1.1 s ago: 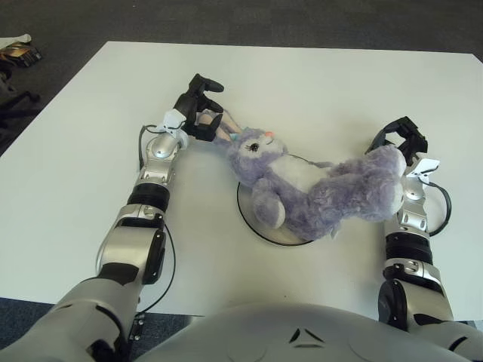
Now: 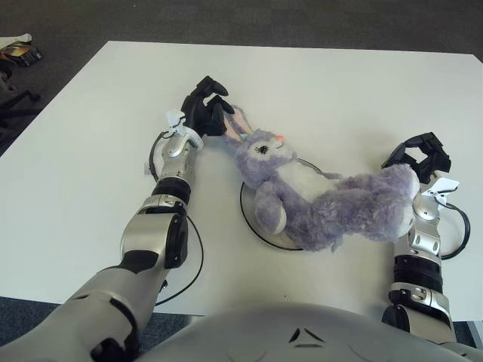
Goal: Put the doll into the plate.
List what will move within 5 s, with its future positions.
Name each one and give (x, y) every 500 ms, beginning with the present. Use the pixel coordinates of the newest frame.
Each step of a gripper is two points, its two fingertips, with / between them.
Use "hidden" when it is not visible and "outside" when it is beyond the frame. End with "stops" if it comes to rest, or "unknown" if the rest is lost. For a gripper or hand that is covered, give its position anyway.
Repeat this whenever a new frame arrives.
left gripper: (219, 105)/(233, 112) (212, 101)/(231, 108) (209, 100)/(226, 105) (204, 99)/(219, 104) (206, 112)/(217, 115) (207, 124)/(216, 127) (206, 127)/(215, 130) (196, 124)/(206, 124) (196, 123)/(205, 129) (203, 126)/(209, 128) (210, 130)/(214, 123)
right gripper: (402, 155)/(383, 167) (400, 155)/(381, 167) (398, 155)/(379, 167) (397, 154)/(378, 167) (392, 154)/(374, 167) (387, 153)/(369, 167) (384, 152)/(367, 167) stops

